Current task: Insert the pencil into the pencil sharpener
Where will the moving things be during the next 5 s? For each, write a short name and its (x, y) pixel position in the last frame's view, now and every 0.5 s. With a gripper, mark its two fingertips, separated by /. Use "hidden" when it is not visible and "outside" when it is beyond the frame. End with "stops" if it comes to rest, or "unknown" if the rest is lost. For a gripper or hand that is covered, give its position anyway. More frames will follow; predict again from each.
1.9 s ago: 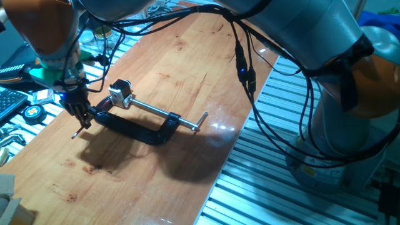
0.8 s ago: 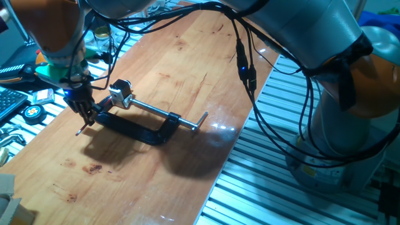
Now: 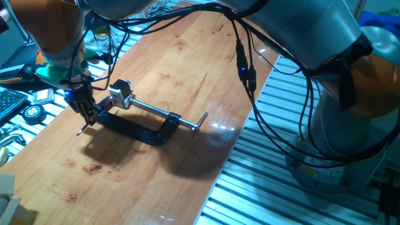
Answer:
red pencil: (95, 117) (96, 117) (96, 116) (97, 116) (97, 116) (99, 115) (100, 114) (100, 114) stops
gripper: (89, 120)/(90, 121) (89, 120)/(91, 121) (90, 119)/(92, 120) (91, 119)/(93, 120) (92, 118)/(93, 119) (93, 118)/(95, 119) (94, 117)/(96, 118) stops

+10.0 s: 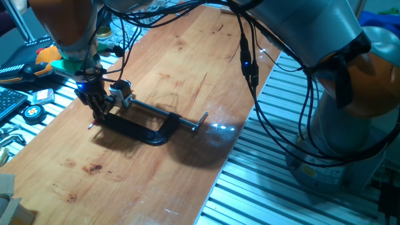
gripper: (97, 112)/(104, 115) (97, 112)/(104, 115) (95, 112)/(102, 115) (91, 113)/(98, 116) (87, 115)/(95, 118) (86, 116)/(94, 119) (91, 116)/(91, 116) (93, 115)/(93, 115) stops

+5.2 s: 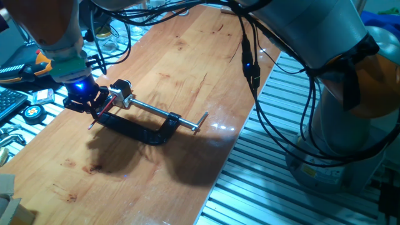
gripper: (94, 113)/(94, 113) (93, 114)/(93, 114) (93, 114)/(93, 114) (93, 114)/(93, 114) (93, 114)/(93, 114) (94, 112)/(94, 112) (102, 97)/(102, 97) (113, 80)/(113, 80) (124, 74)/(124, 74) (126, 71)/(126, 71) (126, 71)/(126, 71)

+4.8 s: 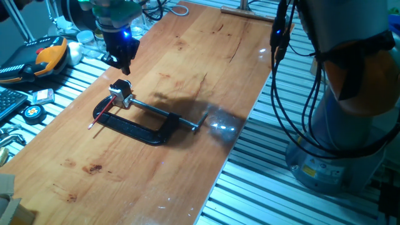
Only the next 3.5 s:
gripper: (126, 71)/(126, 71) (126, 71)/(126, 71) (126, 70)/(126, 70) (136, 61)/(136, 61) (140, 57)/(140, 57) stops

